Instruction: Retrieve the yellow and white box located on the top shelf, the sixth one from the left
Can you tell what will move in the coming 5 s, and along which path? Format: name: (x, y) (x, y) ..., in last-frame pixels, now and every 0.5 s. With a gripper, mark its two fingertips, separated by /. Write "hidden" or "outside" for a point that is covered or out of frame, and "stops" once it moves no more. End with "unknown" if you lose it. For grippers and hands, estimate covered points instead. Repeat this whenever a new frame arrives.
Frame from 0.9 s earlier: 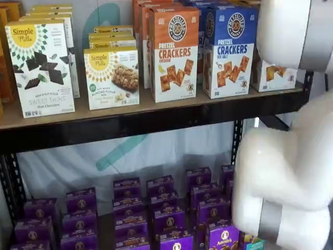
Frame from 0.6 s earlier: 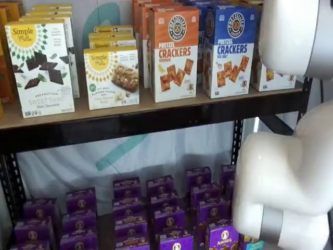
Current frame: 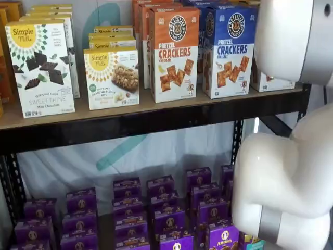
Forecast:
robot gripper: (265, 70)/(320, 68) (263, 60)/(315, 58) (263, 51)/(312, 49) (263, 48)/(311, 46) (264, 44)/(310, 42) (264, 41)/(309, 39) (264, 41)/(308, 40) (264, 42)/(308, 40) (265, 42)/(306, 40) stops

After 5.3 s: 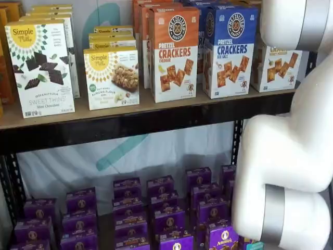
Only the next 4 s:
yellow and white cracker box: (278, 48) (279, 48) (279, 48) (279, 48) (285, 50) (290, 53) (294, 56) (290, 66) (287, 71)
robot gripper: (267, 42)/(304, 40) (267, 42)/(305, 40) (267, 42)/(305, 40) (268, 42)/(305, 40) (274, 44)/(312, 42) (280, 46)/(319, 44) (284, 49)/(324, 47) (280, 59)/(322, 56) (277, 64)/(321, 62)

